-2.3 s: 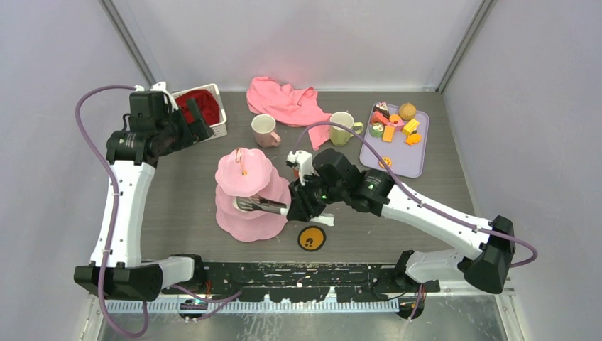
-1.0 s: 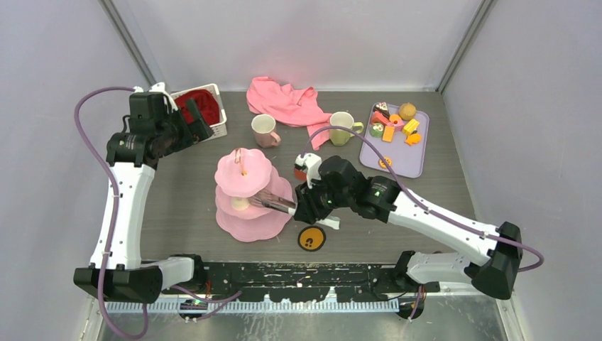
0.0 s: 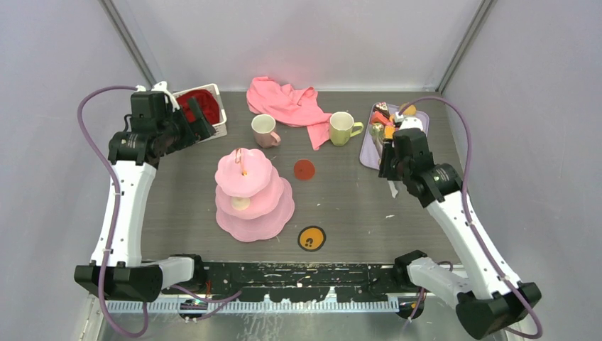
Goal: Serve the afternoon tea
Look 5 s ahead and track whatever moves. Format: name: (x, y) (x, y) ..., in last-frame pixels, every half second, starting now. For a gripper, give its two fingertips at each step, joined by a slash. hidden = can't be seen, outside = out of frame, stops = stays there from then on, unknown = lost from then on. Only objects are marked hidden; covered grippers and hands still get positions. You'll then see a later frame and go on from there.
metal serving tongs: (385, 162) (392, 152) (394, 148) (396, 145) (397, 147) (379, 156) (353, 167) (331, 179) (314, 192) (302, 200) (305, 199)
orange rectangular biscuit: (388, 134) hidden hidden hidden hidden hidden hidden (292, 155) (276, 180) (264, 197) (262, 200)
robot's right gripper: (382, 166)/(392, 166) (385, 159)/(396, 161) (385, 157)/(397, 159) (386, 153)/(397, 155) (389, 154)/(399, 156) (391, 156)/(402, 158) (370, 157)/(379, 157) (328, 195)/(334, 190) (314, 210)/(320, 205) (306, 209)/(313, 203) (305, 210)/(314, 202)

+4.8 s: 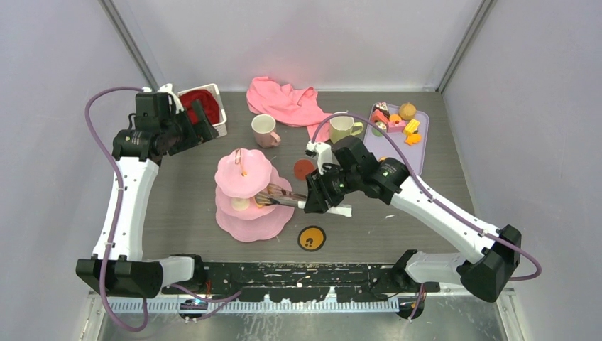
metal serving tongs: (300, 202) (311, 197) (363, 177) (390, 158) (405, 148) (403, 134) (402, 133) (405, 139) (406, 145) stops
robot's right gripper: (305, 210)/(313, 203) (313, 203)/(322, 196) (360, 182)/(371, 177) (388, 160)/(398, 161) (397, 152)/(405, 155) (391, 138)/(398, 141) (390, 136)/(397, 139) (401, 144)/(408, 147) (401, 150)/(409, 153) stops

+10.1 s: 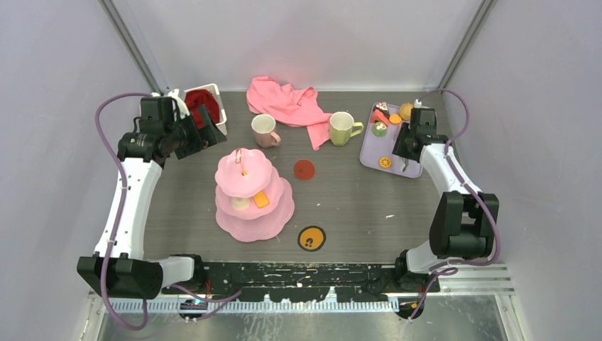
metal serving tongs: (404, 146) (405, 148) (404, 148) (403, 149) (403, 148) (403, 144) (403, 144) (404, 144) (402, 144) (373, 143) (346, 157)
small pink cake: (401, 132) (400, 133) (400, 133) hidden hidden hidden hidden hidden hidden (336, 106) (313, 121)
robot's right gripper: (397, 152)/(407, 155) (399, 152)/(407, 155) (396, 152)/(408, 155) (396, 154)/(407, 157) (394, 154)/(405, 157) (394, 151)/(405, 154) (396, 152)/(405, 154) (397, 151)/(406, 153) (398, 150)/(407, 153) (376, 143)/(385, 144) (345, 166)/(353, 163)

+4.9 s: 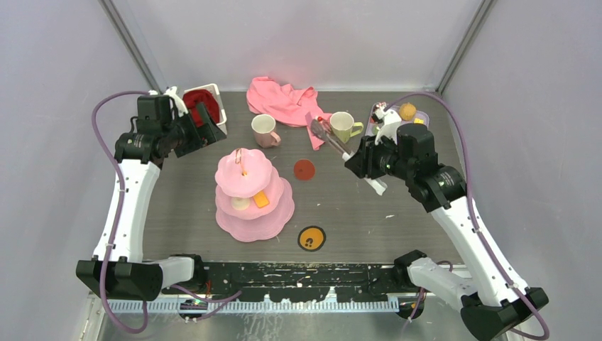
metal serving tongs: (347, 155) (340, 168) (323, 165) (305, 171) (294, 172) (295, 172) (317, 156) (373, 146) (393, 145) (387, 146) (384, 144)
small pink cake: (315, 120) (293, 134) (272, 137) (256, 148) (248, 155) (247, 156) (247, 161) stops
robot's left gripper: (200, 145)/(224, 135) (196, 145)/(220, 135) (192, 146)/(217, 136) (188, 146)/(213, 135) (188, 147)/(214, 135) (189, 147)/(214, 135) stops
robot's right gripper: (347, 163)/(355, 160) (341, 176)/(348, 171) (327, 174)/(333, 169) (306, 181)/(313, 175) (296, 182)/(302, 175) (295, 181)/(303, 172) (313, 166)/(320, 160) (399, 138)/(405, 138) (383, 158)/(396, 160) (377, 157)/(391, 159) (376, 151)/(389, 153)

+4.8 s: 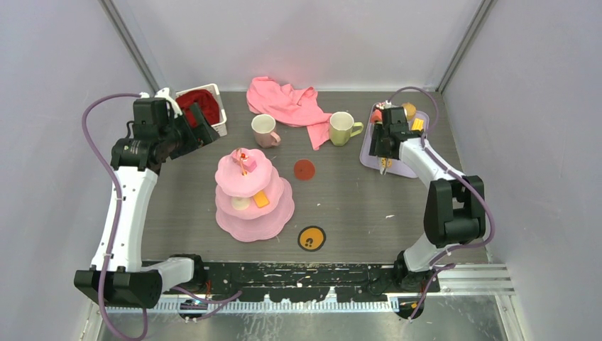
metal serving tongs: (384, 145) (385, 141) (386, 141) (330, 162) (298, 189) (285, 191) (274, 191) (272, 192) (271, 193) (288, 193) (309, 188)
round green cake: hidden hidden (381, 116) (295, 141) (248, 180) (234, 182) (226, 180) (227, 181) (227, 182) stops
robot's right gripper: (375, 153)/(389, 155) (380, 150)/(387, 151) (381, 147)/(390, 149) (320, 163)/(327, 158) (306, 199)/(310, 192) (293, 199)/(297, 191) (281, 200)/(286, 192) (278, 200)/(285, 190) (279, 202)/(287, 191) (292, 207)/(300, 195) (308, 203)/(316, 191)

